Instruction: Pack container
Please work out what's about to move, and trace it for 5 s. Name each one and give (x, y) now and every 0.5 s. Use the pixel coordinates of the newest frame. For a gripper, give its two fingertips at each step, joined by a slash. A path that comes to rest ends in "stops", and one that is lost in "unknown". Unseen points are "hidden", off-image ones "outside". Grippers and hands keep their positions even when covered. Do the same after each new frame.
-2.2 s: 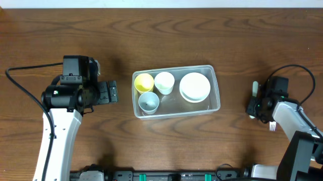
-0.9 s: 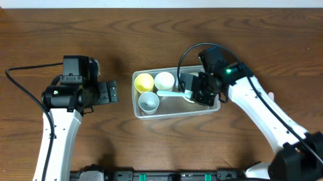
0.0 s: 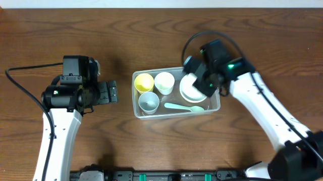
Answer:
pale pink plastic fork: (272, 112) (272, 112) (272, 112) (272, 112) (272, 112) (273, 112) (276, 113) (276, 113) (276, 113) (270, 108) (243, 84)
robot's right gripper: (197, 88)/(204, 78) (280, 78)/(303, 88) (267, 116)/(284, 129) (265, 115)/(281, 128) (270, 117)/(279, 125) (269, 118)/(277, 124) (270, 119)/(274, 122) (270, 119)/(274, 122) (270, 119)/(274, 122) (268, 119)/(272, 122) (260, 91)/(265, 92)

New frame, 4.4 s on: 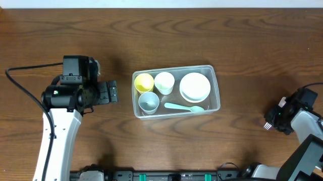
pale pink plastic fork: (276, 113) (248, 89) (225, 79) (206, 92) (187, 104) (175, 112) stops
robot's left gripper: (88, 94)/(115, 91) (88, 94)/(115, 91) (88, 94)/(115, 91) (88, 94)/(115, 91) (88, 94)/(115, 91) (91, 94)/(117, 92) (95, 81)/(122, 80) (96, 78)/(123, 78) (86, 84)/(116, 85) (88, 114)/(117, 116) (88, 117)/(117, 118)
robot's right gripper: (269, 119)/(273, 122) (264, 101)/(269, 103) (211, 86)/(214, 82) (192, 99)/(193, 94) (191, 103)/(193, 90) (184, 91)/(192, 80) (225, 59)/(250, 62) (240, 66)/(265, 72) (252, 73)/(281, 82) (244, 103)/(271, 112) (238, 105)/(264, 113)

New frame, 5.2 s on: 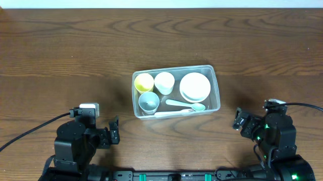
robot's left gripper: (88, 117)/(117, 118) (88, 117)/(117, 118) (88, 117)/(117, 118) (88, 117)/(117, 118) (88, 117)/(117, 118) (87, 126)/(115, 127) (83, 104)/(111, 103) (86, 102)/(113, 102) stops
robot's right gripper: (238, 108)/(264, 117) (233, 107)/(260, 105) (229, 101)/(258, 96) (227, 104)/(255, 98) stops

